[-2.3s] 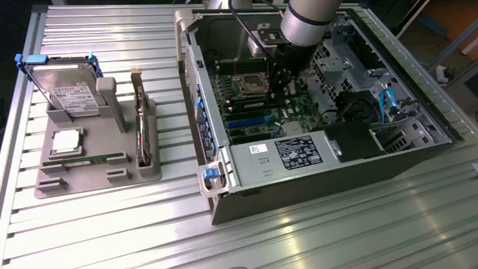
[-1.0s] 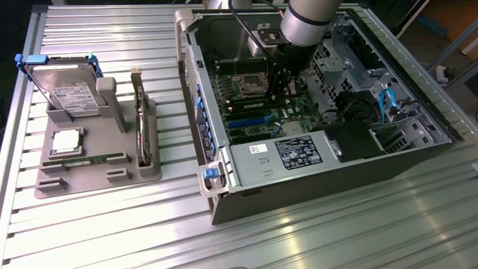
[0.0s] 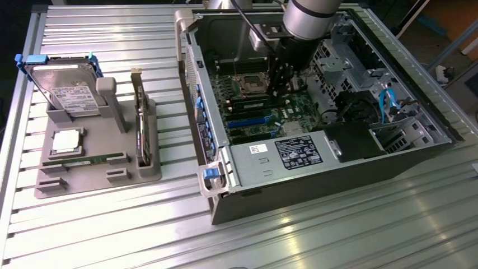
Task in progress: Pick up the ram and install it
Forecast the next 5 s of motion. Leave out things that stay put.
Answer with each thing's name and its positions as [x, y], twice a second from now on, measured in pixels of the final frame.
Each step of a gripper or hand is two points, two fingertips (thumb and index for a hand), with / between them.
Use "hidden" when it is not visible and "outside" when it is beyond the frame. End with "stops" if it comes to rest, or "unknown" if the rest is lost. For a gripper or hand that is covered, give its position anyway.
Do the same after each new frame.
black robot gripper: [273, 96]/[272, 93] [274, 92]/[274, 90] [276, 89]/[275, 86] [278, 86]/[277, 84] [279, 83]/[278, 81] [280, 81]/[280, 79] [282, 79]/[281, 76] [283, 76]/[282, 74] stops

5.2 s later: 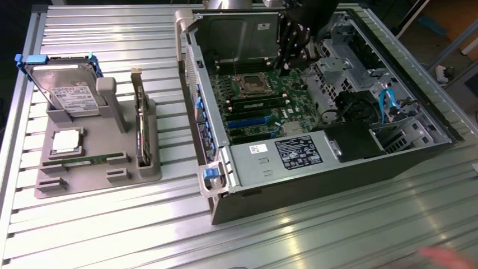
black robot gripper: [285, 74]/[284, 72] [285, 74]/[284, 71] [285, 74]/[284, 71] [284, 72]/[283, 70] [284, 72]/[283, 70] [284, 72]/[283, 70] [284, 72]/[284, 70] [288, 72]/[288, 70] [293, 72]/[292, 69] [297, 72]/[296, 69] [298, 72]/[298, 70]
human hand: [433, 263]/[420, 250] [416, 266]/[402, 258] [400, 268]/[384, 266] [397, 268]/[382, 266] outside outside outside outside outside outside outside

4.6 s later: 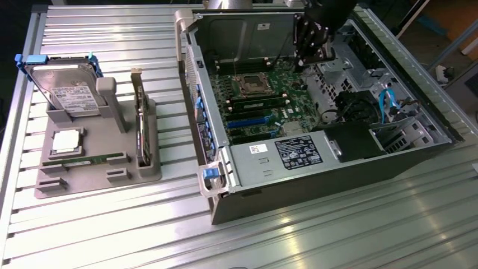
black robot gripper: [298, 72]/[297, 69] [299, 72]/[298, 70] [299, 73]/[299, 70] [300, 73]/[299, 71] [300, 74]/[299, 72] [299, 75]/[298, 73] [297, 77]/[297, 75] [296, 79]/[296, 76] [296, 80]/[295, 78] [295, 83]/[294, 80] [293, 85]/[293, 83]

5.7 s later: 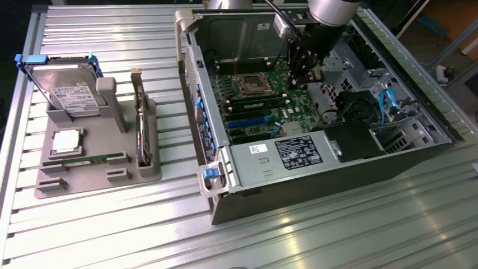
black robot gripper: [292, 88]/[291, 86] [291, 90]/[290, 87] [290, 91]/[290, 89] [289, 93]/[288, 90] [289, 94]/[288, 92] stops

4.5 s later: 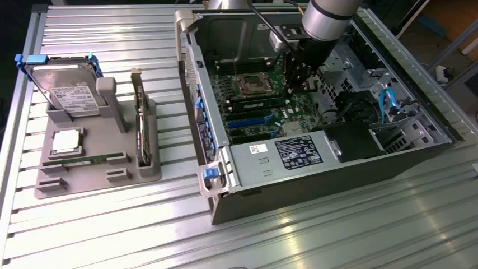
black robot gripper: [287, 97]/[286, 95] [287, 96]/[287, 94] [288, 95]/[287, 93] [288, 94]/[288, 92] [289, 93]/[288, 91] [289, 93]/[288, 90] [288, 93]/[287, 90] [285, 93]/[284, 91] [280, 94]/[279, 92] [275, 94]/[274, 92] [270, 95]/[270, 93]

